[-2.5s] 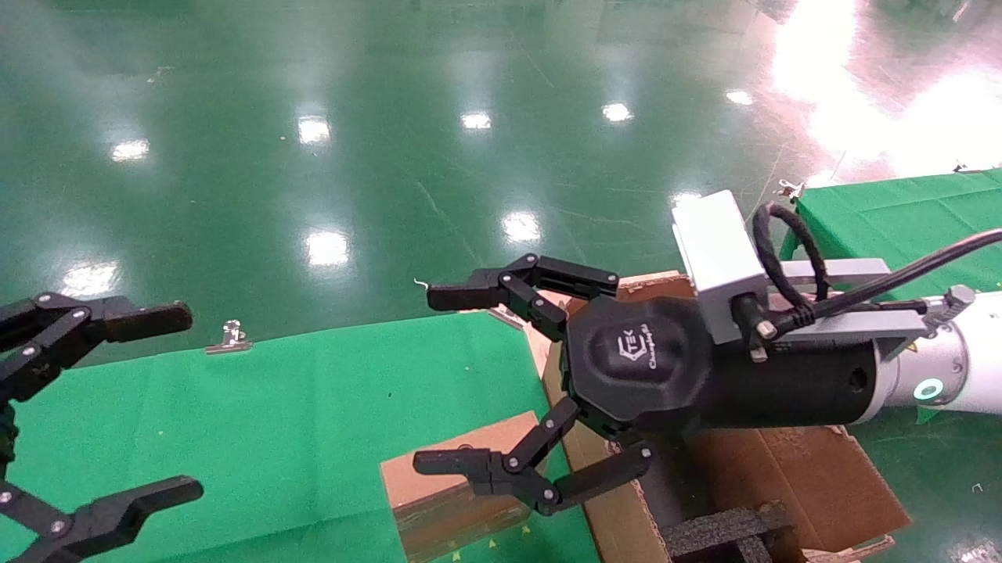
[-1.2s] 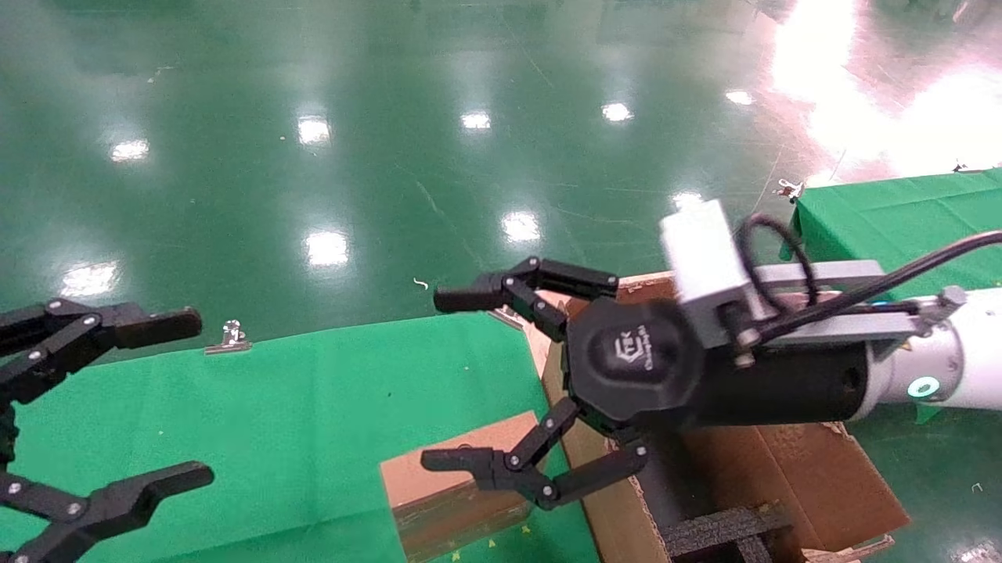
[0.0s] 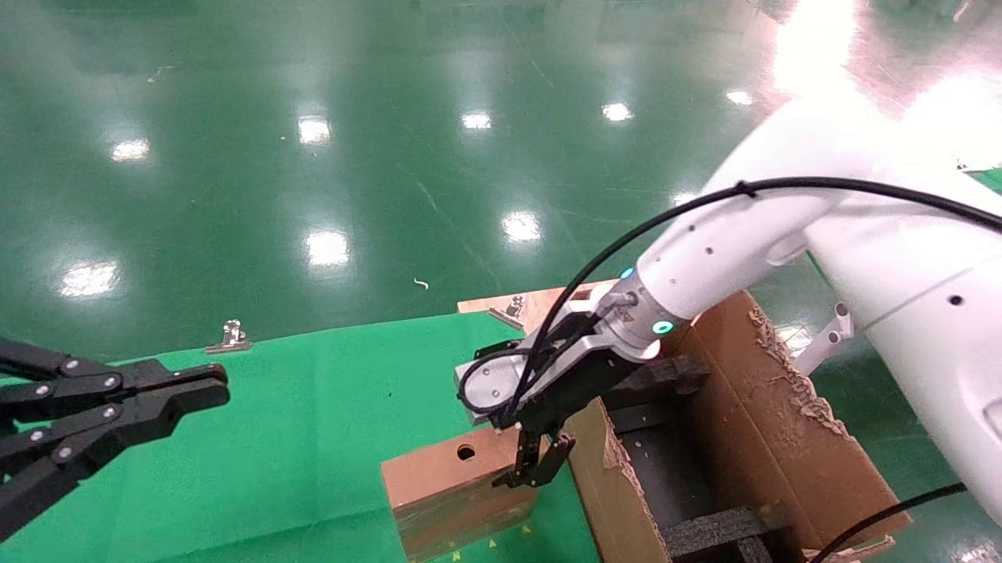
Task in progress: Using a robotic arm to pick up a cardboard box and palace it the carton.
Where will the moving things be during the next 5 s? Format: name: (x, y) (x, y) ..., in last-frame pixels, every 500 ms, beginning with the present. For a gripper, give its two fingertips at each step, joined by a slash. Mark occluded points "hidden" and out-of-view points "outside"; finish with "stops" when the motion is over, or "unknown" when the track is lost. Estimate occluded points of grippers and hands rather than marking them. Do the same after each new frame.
small brown cardboard box: (467, 486) (467, 486) (467, 486) (462, 436) (454, 353) (495, 296) (609, 277) (723, 301) (739, 327) (755, 345) (769, 357)
robot's left gripper: (105, 430)/(104, 411) (105, 424)/(105, 416) (104, 438)/(102, 402) (91, 476)/(87, 376) (67, 512)/(65, 357) (59, 521)/(58, 353) stops
robot's right gripper: (494, 476)/(467, 407) (510, 480)/(476, 416) (508, 479)/(476, 418) (499, 472)/(478, 431) (485, 405)/(475, 382) (500, 255)/(492, 231) (613, 223)/(607, 200) (753, 277)/(750, 255) (773, 316)/(772, 295) (774, 326)/(783, 311) (782, 345)/(797, 337)

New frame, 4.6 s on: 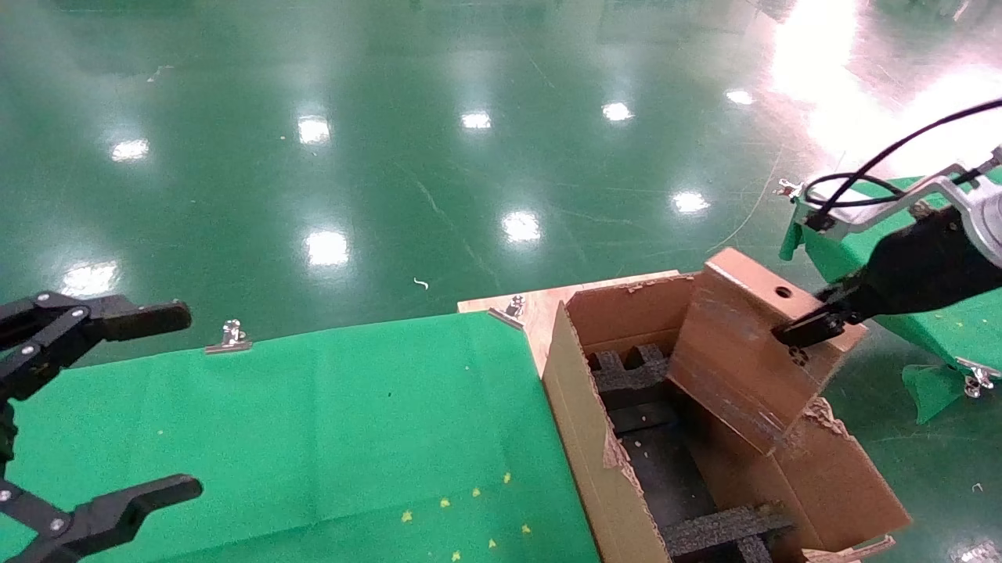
small brown cardboard box: (764, 350) (769, 359) (769, 367) (768, 376) (758, 392) (748, 407) (739, 422) (733, 434) (732, 439) (732, 444) (728, 449)
robot's right gripper: (779, 331)/(790, 319) (782, 346)/(797, 339) (792, 338)/(809, 332) (781, 356)/(797, 351) (768, 372)/(782, 368) (744, 389)/(757, 385) (730, 410)/(741, 407) (731, 443)/(742, 440) (729, 455)/(738, 451) (726, 449)/(741, 444) (717, 422)/(748, 412)

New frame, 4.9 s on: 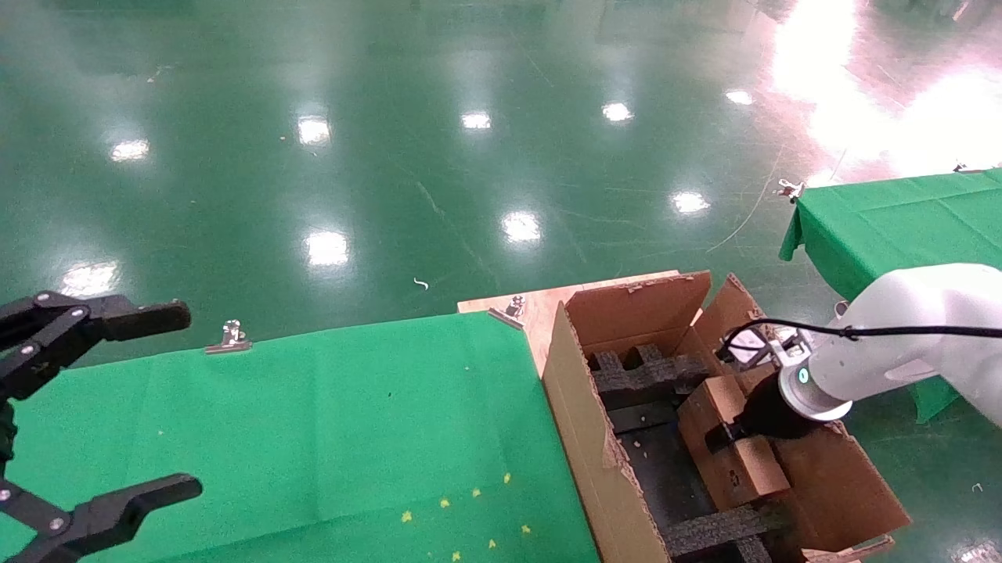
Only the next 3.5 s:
small brown cardboard box: (731, 447) (718, 452) (711, 455) stops
robot's right gripper: (720, 433)/(746, 424) (692, 361)/(735, 347) (598, 263)/(645, 248) (560, 256)/(606, 241) (497, 302)/(538, 275) (442, 347)/(475, 299) (415, 389)/(437, 308) (426, 436)/(435, 310)

